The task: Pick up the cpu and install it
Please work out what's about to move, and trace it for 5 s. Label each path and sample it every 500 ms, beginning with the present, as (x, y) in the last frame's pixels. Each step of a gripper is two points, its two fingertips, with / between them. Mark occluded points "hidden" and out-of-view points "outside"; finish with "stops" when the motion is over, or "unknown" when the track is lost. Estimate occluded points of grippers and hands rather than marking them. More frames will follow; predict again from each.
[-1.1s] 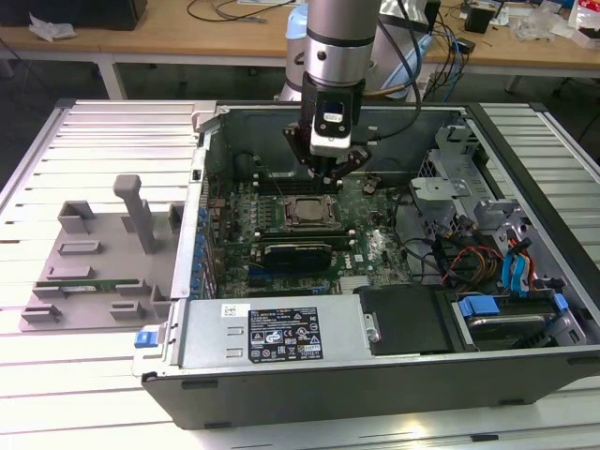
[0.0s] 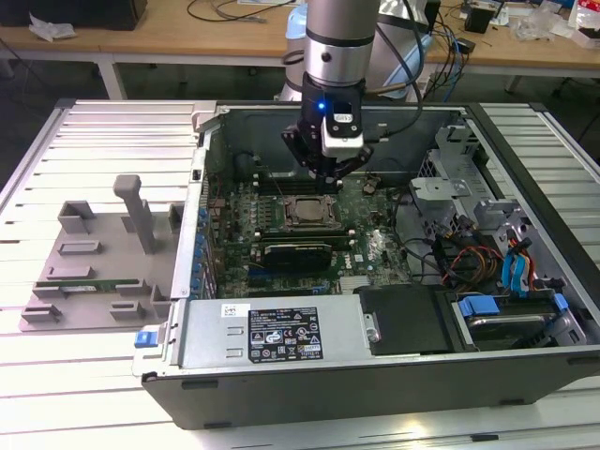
gripper: (321, 193)/(320, 193) (321, 193)/(321, 193) (322, 193)/(321, 193) (322, 192)/(322, 192) (321, 188)/(321, 188) (321, 188)/(321, 188) (322, 189)/(322, 190) (318, 190)/(317, 190) (306, 190)/(306, 190) (298, 190)/(298, 190) (289, 190)/(289, 190)

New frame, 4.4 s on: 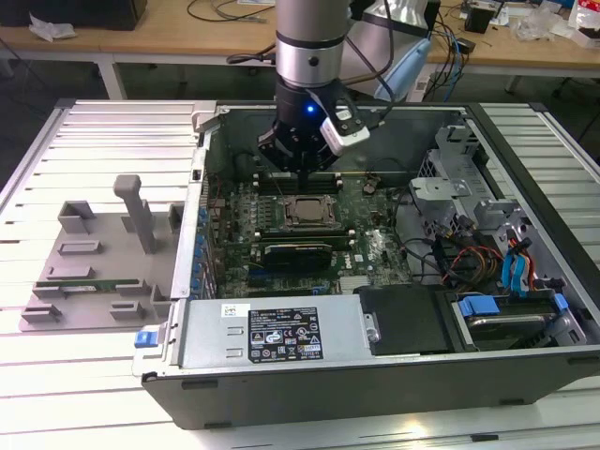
gripper: (301, 190)/(301, 190) (291, 190)/(291, 190) (285, 190)/(285, 190) (280, 190)/(280, 190) (273, 190)/(273, 190) (270, 190)/(269, 190) (268, 190)/(268, 190) (267, 189)/(266, 189) (264, 185)/(263, 185) (261, 180)/(261, 180) (261, 177)/(261, 177)

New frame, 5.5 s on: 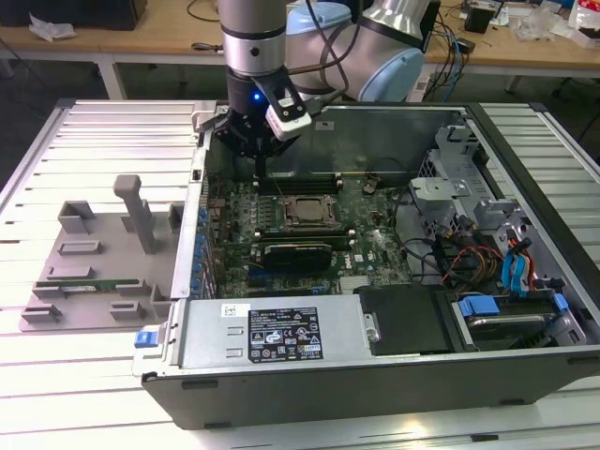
metal CPU socket lever: (277, 184) (277, 184) (279, 183) (281, 183) (283, 183) (298, 186) (303, 188) stops
gripper: (261, 175)/(261, 175) (264, 175)/(264, 175) (267, 175)/(267, 175) (272, 174)/(272, 175) (276, 175)/(276, 175) (283, 175)/(283, 175) (289, 175)/(289, 175) (290, 176)/(289, 176) (290, 178)/(289, 178) stops

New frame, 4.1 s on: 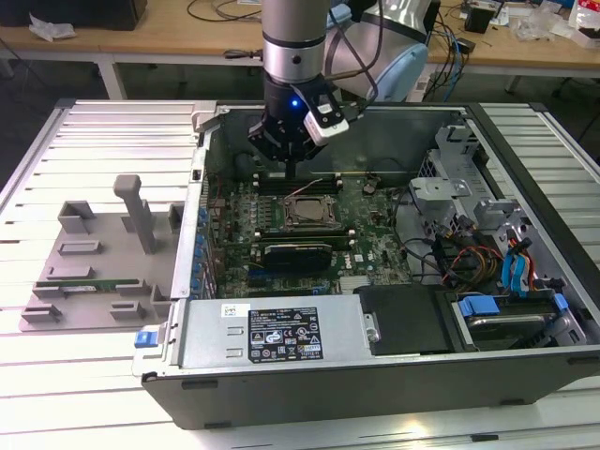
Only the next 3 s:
gripper: (290, 178)/(289, 178) (291, 182)/(291, 182) (291, 182)/(290, 182) (296, 186)/(296, 186) (303, 190)/(303, 190) (310, 193)/(309, 193) (313, 196)/(312, 196)

